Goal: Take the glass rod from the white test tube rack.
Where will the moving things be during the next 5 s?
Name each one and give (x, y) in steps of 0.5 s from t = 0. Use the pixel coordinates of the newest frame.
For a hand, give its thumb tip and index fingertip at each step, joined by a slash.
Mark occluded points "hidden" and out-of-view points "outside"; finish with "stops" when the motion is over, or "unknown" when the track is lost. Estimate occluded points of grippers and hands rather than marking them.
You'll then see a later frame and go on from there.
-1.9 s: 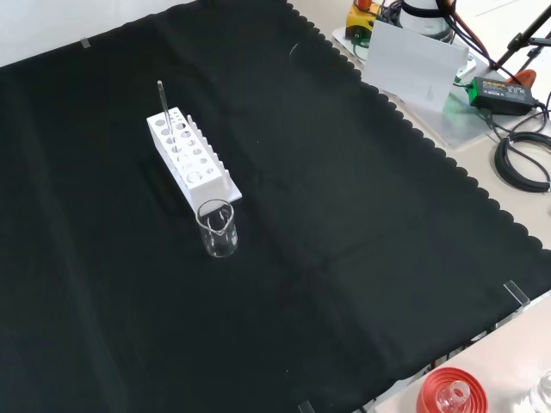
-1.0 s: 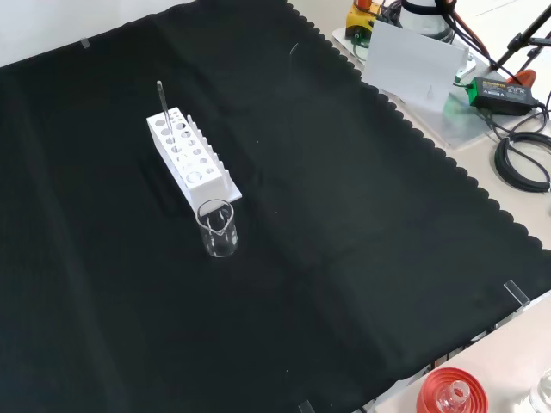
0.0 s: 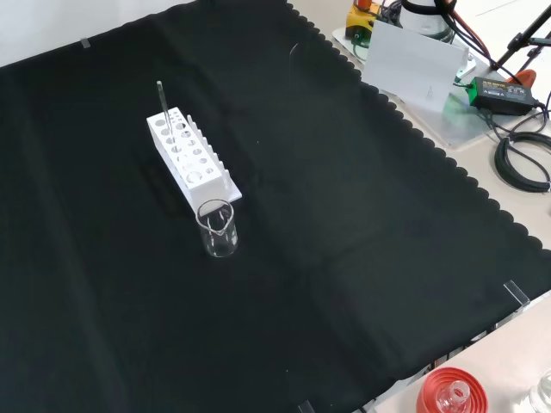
white robot hand: outside outside outside outside outside outside outside outside outside (163, 5)/(93, 0) (167, 15)/(98, 9)

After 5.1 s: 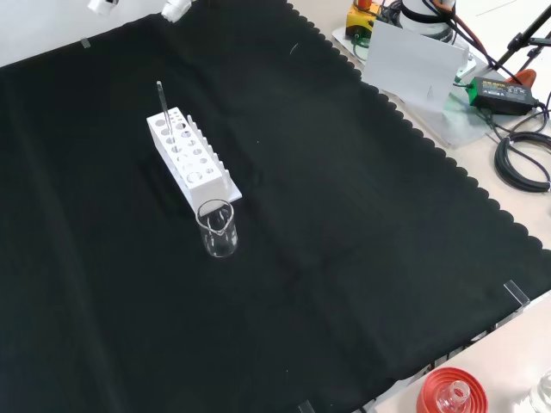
white robot hand: (168, 18)/(99, 11) (170, 40)/(107, 37) (175, 47)/(115, 46) (180, 58)/(122, 61) (185, 68)/(131, 74) (188, 77)/(137, 85) (187, 89)/(144, 96) (182, 97)/(148, 105) (176, 95)/(151, 105) (172, 95)/(162, 98) (175, 89)/(164, 86)

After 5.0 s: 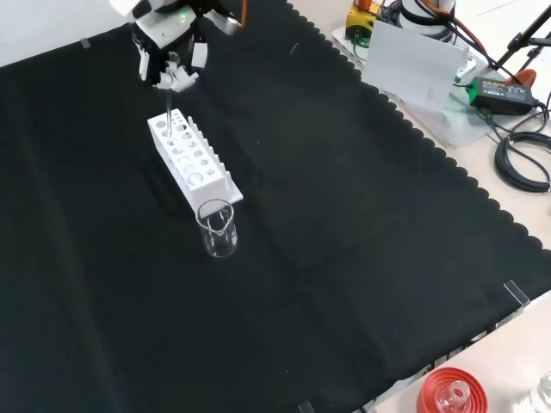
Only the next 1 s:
glass rod: (169, 115) (167, 97) (168, 74)
white robot hand: (175, 89)/(164, 86) (172, 66)/(161, 63) (174, 36)/(162, 31)

